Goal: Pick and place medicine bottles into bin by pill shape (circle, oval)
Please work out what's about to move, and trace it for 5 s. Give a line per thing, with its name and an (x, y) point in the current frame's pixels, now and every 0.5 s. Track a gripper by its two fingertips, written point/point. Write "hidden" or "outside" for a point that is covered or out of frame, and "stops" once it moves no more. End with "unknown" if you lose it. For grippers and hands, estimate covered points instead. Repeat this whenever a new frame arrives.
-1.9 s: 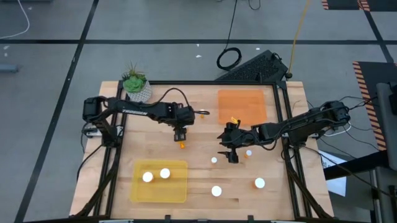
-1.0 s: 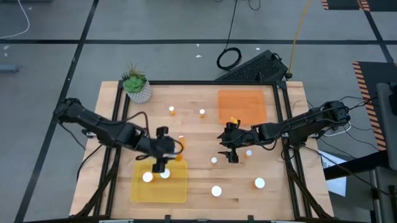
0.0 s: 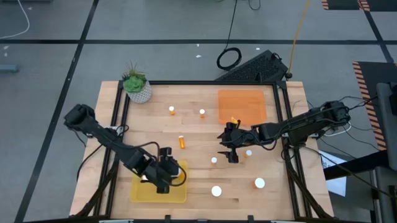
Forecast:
robot's left gripper: (178, 167)/(177, 177) (178, 168)/(178, 178) (178, 168)/(178, 178) (179, 165)/(178, 180) (181, 161)/(180, 176) (193, 163)/(191, 179) (195, 161)/(193, 177) (204, 168)/(202, 184) (209, 173)/(206, 189) (211, 175)/(207, 191) (216, 180)/(211, 195)
robot's right gripper: (218, 152)/(217, 138) (218, 152)/(217, 138) (218, 152)/(217, 138) (219, 156)/(219, 143) (226, 167)/(225, 153) (228, 182)/(227, 170) (223, 195)/(220, 185) (220, 193)/(218, 184) (220, 190)/(217, 180) (231, 179)/(229, 169) (240, 162)/(238, 152)

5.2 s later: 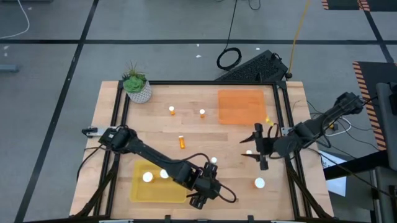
robot's left gripper: (215, 181)/(210, 196) (217, 181)/(212, 195) (217, 182)/(212, 195) (216, 184)/(213, 193) (214, 182)/(211, 192) (210, 175)/(209, 186) (194, 173)/(193, 184) (176, 175)/(177, 186) (163, 178)/(164, 189) (156, 184)/(158, 195) (158, 181)/(160, 192)

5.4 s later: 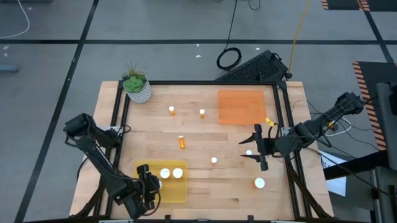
robot's left gripper: (157, 180)/(159, 191) (158, 183)/(159, 193) (157, 184)/(157, 195) (158, 185)/(157, 197) (158, 184)/(158, 196) (166, 176)/(167, 186) (170, 174)/(171, 183) (174, 175)/(175, 184) (179, 171)/(180, 181) stops
robot's right gripper: (241, 155)/(240, 144) (241, 155)/(240, 144) (242, 156)/(240, 145) (242, 156)/(240, 145) (247, 163)/(245, 152) (263, 174)/(261, 164) (266, 182)/(265, 172) (265, 184)/(264, 174) (255, 188)/(254, 178) (243, 186)/(242, 176) (257, 186)/(254, 176)

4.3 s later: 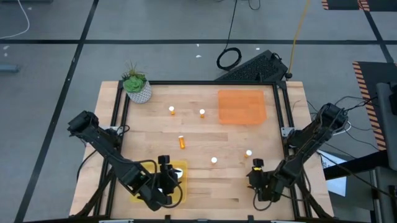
large amber medicine bottle: hidden (252, 180) (252, 180) (252, 180) (251, 180) (249, 181) (247, 181) (245, 181) (231, 181) (217, 172) (215, 169)
robot's left gripper: (181, 172)/(182, 181) (181, 172)/(182, 181) (182, 172)/(182, 182) (183, 173)/(184, 182) (183, 173)/(184, 183) (183, 173)/(184, 183) (183, 173)/(184, 183) (184, 172)/(184, 182) (197, 174)/(196, 185) (204, 161)/(203, 181) (211, 160)/(211, 179)
robot's right gripper: (248, 187)/(247, 177) (246, 187)/(244, 177) (259, 183)/(257, 173) (257, 183)/(255, 175) (252, 185)/(250, 177) (248, 186)/(246, 178) (246, 188)/(243, 177) (244, 186)/(242, 179) (230, 190)/(228, 182) (214, 177)/(214, 169) (213, 173)/(213, 165)

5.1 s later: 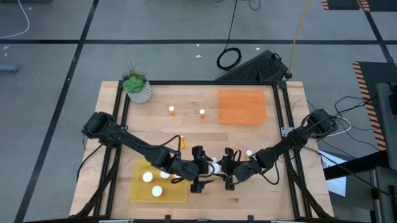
large amber medicine bottle: (215, 169) (215, 169) (215, 168) (215, 168) (215, 167) (212, 170) (191, 181) (177, 184) (176, 185) (175, 186) (173, 187)
robot's left gripper: (213, 161)/(213, 180) (215, 158)/(214, 176) (217, 157)/(216, 175) (216, 161)/(215, 173) (216, 163)/(215, 174) (214, 165)/(213, 176) (192, 176)/(192, 188) (177, 179)/(178, 190) (177, 181)/(178, 191) (174, 181)/(175, 191) (173, 182)/(174, 193)
robot's right gripper: (213, 173)/(213, 165) (213, 173)/(213, 165) (212, 172)/(212, 164) (212, 172)/(212, 164) (212, 173)/(213, 164) (217, 181)/(216, 165) (225, 191)/(223, 174) stops

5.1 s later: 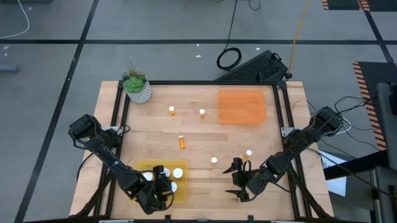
small amber medicine bottle: (182, 142) (182, 142) (182, 142) (182, 142) hidden hidden hidden hidden hidden hidden (199, 138)
robot's left gripper: (173, 183)/(174, 193) (173, 181)/(174, 194) (173, 182)/(173, 197) (173, 145)/(178, 158) (173, 132)/(181, 140) (177, 141)/(185, 144) (177, 143)/(185, 145) (179, 143)/(186, 146) (180, 143)/(184, 145) (182, 142)/(185, 144) (196, 138)/(197, 142)
robot's right gripper: (225, 190)/(223, 174) (225, 190)/(223, 174) (224, 188)/(222, 171) (222, 170)/(222, 154) (216, 148)/(217, 133) (217, 143)/(217, 128) (216, 141)/(215, 125) (215, 141)/(215, 125) (215, 141)/(215, 125) (215, 141)/(215, 125) (211, 141)/(211, 125)

